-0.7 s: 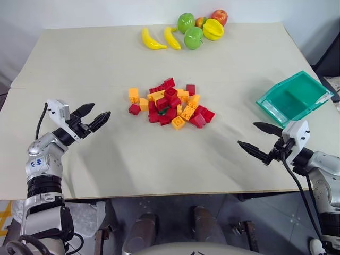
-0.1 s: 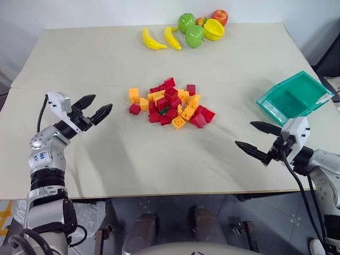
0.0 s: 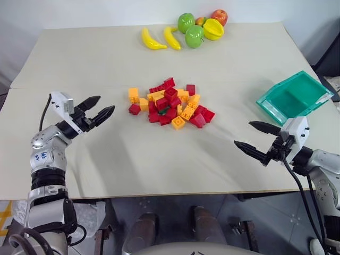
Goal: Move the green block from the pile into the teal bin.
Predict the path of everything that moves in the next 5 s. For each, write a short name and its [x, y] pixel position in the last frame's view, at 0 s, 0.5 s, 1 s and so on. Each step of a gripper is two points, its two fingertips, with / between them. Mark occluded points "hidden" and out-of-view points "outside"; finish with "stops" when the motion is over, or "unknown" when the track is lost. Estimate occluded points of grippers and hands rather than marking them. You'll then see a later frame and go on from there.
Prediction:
green block: [164, 108] [164, 106] [165, 105] [165, 104] [164, 104] [162, 105] [164, 105] [167, 105] [170, 103] [170, 103] [172, 99]
red block: [161, 103] [159, 98] [157, 92] [149, 84] [143, 84] [138, 84] [139, 85] [143, 84] hidden [142, 84] hidden
left gripper: [101, 96]/[115, 106] [128, 94]/[136, 101] [154, 92]/[158, 96] [161, 91]/[162, 93] [162, 104]/[163, 106] [146, 111]/[148, 113] [119, 106]/[129, 118] [136, 99]/[147, 116] [159, 93]/[169, 107] [164, 97]/[173, 108] [167, 94]/[174, 106]
right gripper: [248, 122]/[234, 141] [236, 122]/[222, 141] [224, 121]/[211, 140] [220, 119]/[206, 139] [220, 117]/[206, 136] [221, 115]/[207, 134] [226, 117]/[213, 136] [226, 116]/[213, 135] [224, 116]/[210, 135] [225, 116]/[210, 135] [231, 114]/[216, 134]

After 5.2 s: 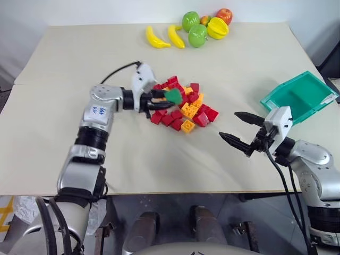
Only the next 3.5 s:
green block: [173, 97] [211, 146] [211, 140] [211, 138] [210, 136] [237, 114] hidden hidden
red block: hidden [142, 84] [142, 84] [141, 84] [140, 84] [141, 84] [138, 84] [135, 84]
left gripper: [168, 92]/[175, 104] [213, 136]/[214, 155] [172, 110]/[178, 133] [155, 115]/[162, 138] [139, 120]/[146, 143] [147, 109]/[155, 132] [163, 99]/[173, 123] [168, 98]/[177, 122]
right gripper: [234, 113]/[219, 133] [259, 114]/[242, 133] [272, 140]/[259, 159] [246, 135]/[235, 151] [220, 130]/[212, 143] [239, 107]/[229, 118] [273, 89]/[264, 98] [279, 81]/[274, 95]

